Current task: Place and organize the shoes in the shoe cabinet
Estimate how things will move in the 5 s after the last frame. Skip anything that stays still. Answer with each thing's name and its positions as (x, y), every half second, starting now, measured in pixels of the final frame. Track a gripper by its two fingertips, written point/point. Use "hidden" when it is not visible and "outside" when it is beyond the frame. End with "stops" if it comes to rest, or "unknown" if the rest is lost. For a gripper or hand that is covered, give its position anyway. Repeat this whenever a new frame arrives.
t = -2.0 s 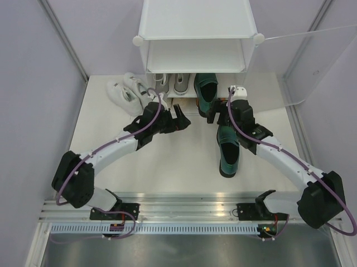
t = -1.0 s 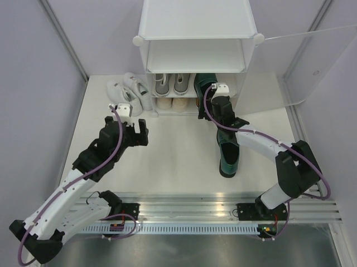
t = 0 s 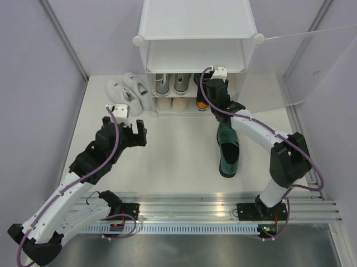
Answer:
robot's right gripper: (201, 92)/(216, 92) (200, 90)/(215, 90) (200, 88)/(215, 88) (199, 87)/(214, 88) (198, 87)/(212, 87) (196, 87)/(211, 87) (196, 87)/(210, 86) (193, 87)/(208, 85) (193, 87)/(207, 85) (189, 87)/(207, 85) (190, 88)/(208, 86)

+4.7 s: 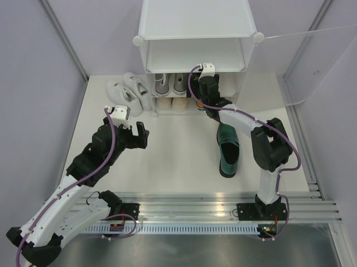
green loafer: (228, 147) (228, 147) (228, 147) (228, 147) (228, 147) (228, 147) (228, 147) (227, 146) (224, 145) (222, 144) (223, 130)
robot's right gripper: (189, 87)/(207, 85) (192, 87)/(210, 86) (206, 103)/(225, 102) (225, 127)/(245, 130) (224, 144)/(242, 147) (220, 155)/(237, 158) (219, 160)/(237, 163) (217, 159)/(235, 162) (219, 157)/(233, 160) (216, 154)/(229, 155) (220, 149)/(234, 149)

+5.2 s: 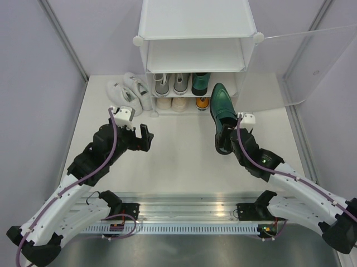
green loafer: (223, 118) (226, 94) (226, 84) (224, 79) (224, 77) (224, 78) (224, 78) (224, 78) (224, 78) (224, 77) (225, 75)
robot's right gripper: (219, 135)/(233, 136) (222, 107)/(236, 109) (221, 95)/(235, 98) (219, 86)/(232, 89) (218, 86)/(232, 89) (218, 83)/(234, 87) (219, 83)/(236, 87) (223, 90)/(237, 93) (225, 99)/(229, 100) (223, 96)/(226, 97) (224, 94)/(227, 94)

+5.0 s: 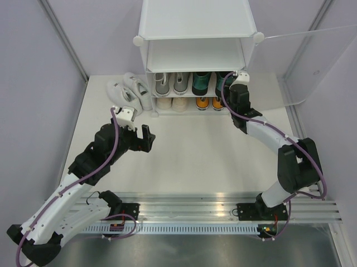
robot's left gripper: (135, 130)/(154, 136) (134, 130)/(154, 135) (134, 130)/(154, 135) (134, 130)/(154, 135) (134, 130)/(154, 135) (134, 130)/(154, 135) (134, 130)/(154, 135) (132, 130)/(152, 134) (123, 128)/(145, 130) (110, 130)/(129, 122) (115, 100)/(128, 90)
robot's right gripper: (224, 94)/(227, 94) (224, 92)/(227, 92) (224, 94)/(230, 94) (224, 71)/(230, 71) (209, 64)/(215, 64) (208, 64)/(214, 65) (209, 64)/(215, 64) (212, 67)/(221, 67) (222, 90)/(232, 89) (233, 107)/(244, 108) (240, 106)/(251, 109)

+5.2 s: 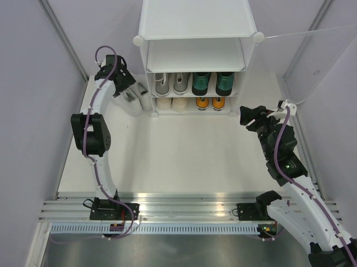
white sneaker: (124, 97) (124, 97) (124, 98) (122, 101) (128, 123) (146, 142) (175, 147) (183, 145) (189, 144) stops
white sneaker: (139, 91) (139, 91) (139, 91) (139, 95) (145, 117) (163, 136) (194, 144) (203, 144) (209, 145) stops
robot's left gripper: (120, 94)/(132, 84) (128, 97)/(139, 89) (131, 101)/(143, 95) (132, 103)/(134, 102) (125, 129)/(127, 127) (157, 150)/(159, 149) (188, 153)/(191, 153) (196, 150)/(209, 150) (172, 128)/(189, 129) (125, 126)/(147, 127) (121, 127)/(143, 127)
robot's right gripper: (242, 106)/(253, 109) (242, 107)/(253, 110) (242, 107)/(253, 110) (242, 107)/(253, 110) (242, 107)/(253, 110) (246, 111)/(257, 113) (248, 113)/(260, 116) (246, 114)/(257, 117) (229, 120)/(241, 121) (195, 150)/(208, 146) (183, 154)/(200, 149)

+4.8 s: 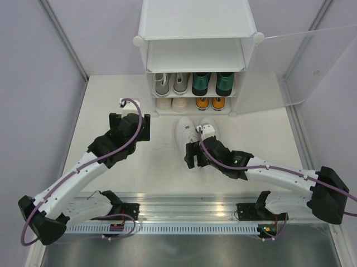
white sneaker: (189, 144) (188, 144) (188, 144) (186, 144) (186, 143) (185, 126) (183, 100) (182, 75) (176, 63) (176, 61) (176, 60)
robot's left gripper: (121, 128)/(143, 128) (122, 127)/(144, 127) (123, 127)/(145, 128) (123, 127)/(145, 128) (124, 128)/(145, 128) (123, 128)/(145, 128) (120, 127)/(142, 127) (124, 128)/(146, 129) (130, 129)/(151, 132) stops
robot's right gripper: (185, 158)/(201, 153) (180, 151)/(197, 147) (180, 150)/(197, 146) (178, 151)/(194, 147) (181, 154)/(193, 150) (183, 141)/(196, 137) (175, 110)/(189, 106) (176, 78)/(190, 76) (170, 66)/(185, 65) (169, 61)/(184, 60) (169, 61)/(185, 60)

